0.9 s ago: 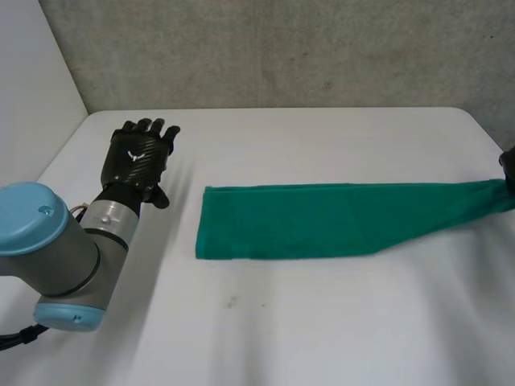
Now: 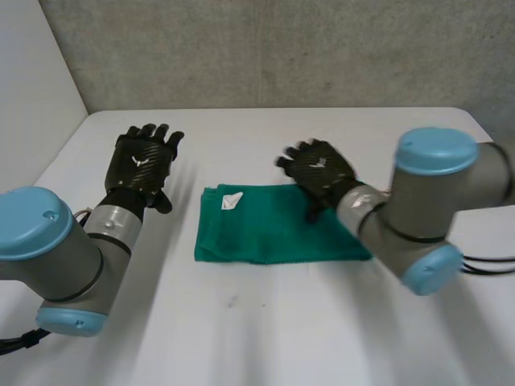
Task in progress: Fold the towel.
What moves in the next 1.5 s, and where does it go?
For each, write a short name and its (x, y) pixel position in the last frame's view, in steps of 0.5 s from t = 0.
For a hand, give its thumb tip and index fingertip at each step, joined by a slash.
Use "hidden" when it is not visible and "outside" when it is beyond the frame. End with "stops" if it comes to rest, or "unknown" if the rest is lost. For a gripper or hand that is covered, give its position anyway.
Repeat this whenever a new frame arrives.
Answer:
green towel: (283, 224) (302, 223) (267, 228) (270, 228)
left robot hand: (166, 209)/(180, 134) (167, 211)/(182, 137) (183, 187)/(194, 106) (242, 236)/(245, 167)
right robot hand: (310, 219)/(279, 162) (385, 211)/(374, 187) (261, 262)/(220, 211) (308, 231)/(286, 170)

